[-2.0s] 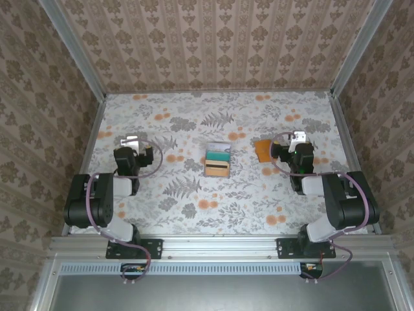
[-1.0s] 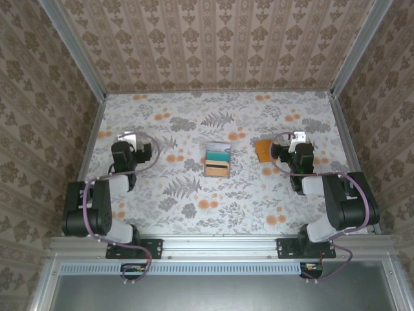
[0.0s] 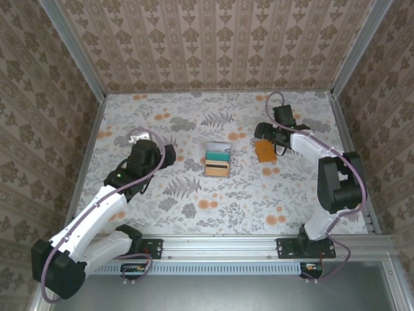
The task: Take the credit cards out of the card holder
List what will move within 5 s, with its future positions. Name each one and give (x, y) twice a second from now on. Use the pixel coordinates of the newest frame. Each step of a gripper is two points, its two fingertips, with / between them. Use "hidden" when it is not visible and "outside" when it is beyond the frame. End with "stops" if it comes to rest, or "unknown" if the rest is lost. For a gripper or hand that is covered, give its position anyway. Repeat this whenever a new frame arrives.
orange card holder: (265, 150) (265, 150) (265, 150) (261, 172) (248, 200) (248, 201) (243, 201) (230, 201) (217, 201) stops
robot's left gripper: (144, 156)/(168, 149) (147, 164)/(170, 159) (147, 164)/(170, 159) (148, 165)/(171, 161) (148, 166)/(171, 162) (149, 166)/(172, 162) (149, 168)/(172, 164) (150, 169)/(173, 165) (166, 182)/(187, 182) (194, 195)/(202, 196) (206, 200)/(214, 201)
robot's right gripper: (260, 133)/(278, 139) (253, 145)/(273, 147) (255, 148)/(270, 148) (250, 168)/(265, 168) (236, 193)/(253, 193) (240, 198)/(262, 199) (232, 197)/(253, 199) (206, 199)/(226, 202) (219, 197)/(236, 197) (233, 202)/(248, 201) (238, 202)/(254, 202)

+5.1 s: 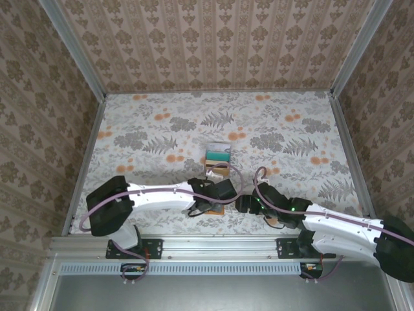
orange card holder: (215, 201) (215, 201) (215, 200) (211, 201) (211, 201) (208, 200) (207, 199) (207, 198) stops
robot's left gripper: (208, 200)/(215, 202) (208, 201)/(215, 203) (210, 200)/(210, 200) (206, 201)/(206, 201) (206, 201)/(206, 201) (201, 200)/(201, 200) (189, 198)/(189, 198) (200, 193)/(200, 193) (201, 192)/(202, 192) (205, 189)/(205, 189) (201, 190)/(201, 190)
robot's right gripper: (238, 202)/(255, 202) (237, 201)/(254, 201) (235, 202)/(248, 202) (221, 203)/(230, 203) (212, 204)/(221, 205) (213, 202)/(215, 202) (214, 201)/(222, 203) (217, 196)/(229, 197) (214, 197)/(226, 198) (211, 199)/(222, 199) (216, 198)/(222, 198)

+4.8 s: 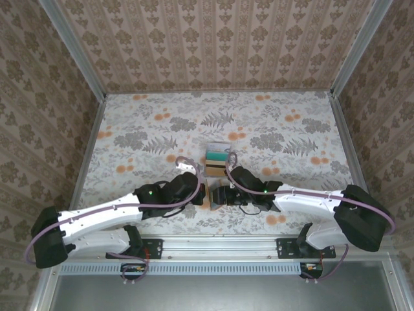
orange card holder: (208, 196) (210, 196) (211, 196) stops
robot's left gripper: (203, 189)/(203, 189) (199, 191)/(199, 191) (192, 193)/(192, 193) (194, 194)/(197, 194) (186, 191)/(197, 190) (197, 193)/(206, 193) (199, 197)/(207, 197) (198, 188)/(207, 189) (201, 193)/(210, 193) (198, 194)/(207, 194) (205, 195)/(214, 195)
robot's right gripper: (213, 198)/(223, 197) (218, 198)/(219, 198) (222, 196)/(223, 196) (221, 197)/(222, 197) (226, 196)/(228, 196) (233, 199)/(234, 199) stops

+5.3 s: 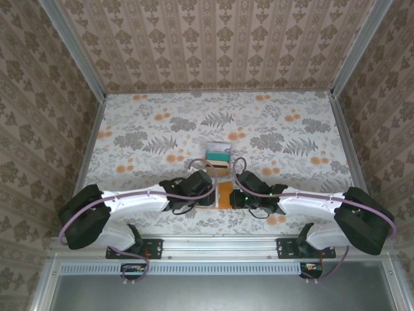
robot's left gripper: (202, 196)/(211, 196) (199, 195)/(207, 195) (199, 197)/(208, 197) (204, 196)/(214, 196) (206, 196)/(219, 197) (209, 195)/(221, 196) (202, 192)/(205, 192) (199, 195)/(202, 195) stops
robot's right gripper: (231, 200)/(232, 200) (231, 200)/(232, 200) (231, 200)/(232, 200) (231, 200)/(232, 200) (231, 200)/(233, 200) (232, 199)/(238, 199) (234, 194)/(239, 194) (224, 186)/(228, 186) (214, 196)/(218, 196) stops

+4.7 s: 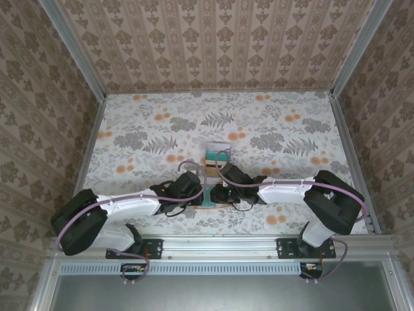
teal credit card: (208, 196) (208, 196) (208, 196) (209, 196) (212, 195) (214, 194) (215, 194) (215, 194) (216, 193) (227, 190) (223, 174)
robot's left gripper: (199, 196)/(200, 196) (199, 195)/(200, 195) (200, 196)/(200, 196) (199, 195)/(200, 195) (199, 195)/(199, 195) (199, 195)/(199, 195) (199, 195)/(199, 195) (200, 194)/(200, 194) (200, 194)/(200, 194) (200, 194)/(200, 194) (190, 190)/(202, 191)
robot's right gripper: (211, 198)/(215, 199) (215, 199)/(219, 199) (214, 199)/(217, 199) (214, 199)/(215, 199) (219, 197)/(219, 197) (224, 197)/(224, 197) (220, 197)/(224, 198) (218, 197)/(222, 198) (220, 194)/(221, 194) (230, 193)/(231, 193) (230, 173)/(231, 173)

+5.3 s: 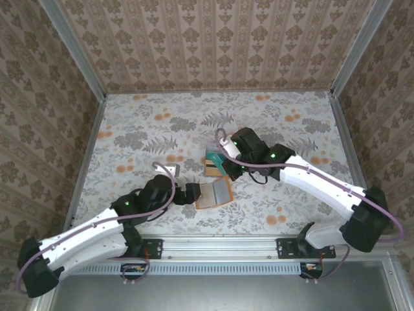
orange card holder: (213, 194) (213, 194) (213, 194) (213, 194) (213, 194) (212, 194) (212, 194) (209, 194) (206, 194) (204, 195) (202, 195)
teal credit card: (220, 164) (215, 157) stops
robot's left gripper: (177, 185)/(198, 187) (163, 191)/(183, 193) (161, 194)/(181, 195) (160, 194)/(180, 195) (159, 194)/(180, 195) (159, 195)/(179, 196) (169, 197)/(188, 197) (183, 198)/(191, 197) (189, 200)/(196, 200) stops
robot's right gripper: (225, 166)/(225, 166) (222, 158)/(223, 158) (219, 153)/(219, 152) (221, 153)/(221, 152) (221, 158)/(222, 152) (220, 155)/(223, 146) (223, 161)/(231, 155) (227, 187)/(235, 184) (223, 187)/(231, 185) (222, 187)/(230, 185) (220, 189)/(228, 188)

